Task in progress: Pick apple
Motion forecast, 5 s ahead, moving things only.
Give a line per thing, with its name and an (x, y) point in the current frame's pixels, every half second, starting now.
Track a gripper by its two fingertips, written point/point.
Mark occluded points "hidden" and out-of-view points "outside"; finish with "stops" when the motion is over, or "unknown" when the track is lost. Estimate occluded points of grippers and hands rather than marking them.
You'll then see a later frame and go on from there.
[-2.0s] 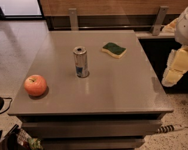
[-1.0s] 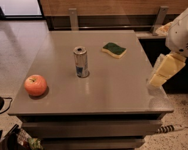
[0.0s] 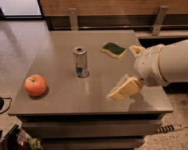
robot gripper: (108, 98)/(130, 47) (103, 96)/(126, 46) (103, 96)/(125, 46) (89, 105)/(113, 53) (77, 112)/(99, 61) (68, 118)/(88, 67) (58, 123)/(78, 69) (54, 118)/(77, 68) (46, 111)/(72, 67) (37, 110)/(64, 65) (37, 101)/(63, 61)

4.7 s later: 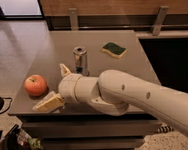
red apple: (36, 86) (35, 82) (35, 79) (35, 77) stops
silver and blue can: (81, 62) (84, 58) (86, 53) (88, 50) stops
robot gripper: (34, 109)/(61, 64) (39, 97)/(64, 59) (44, 86)/(67, 53) (47, 78)/(69, 50) (47, 78)/(69, 49) stops

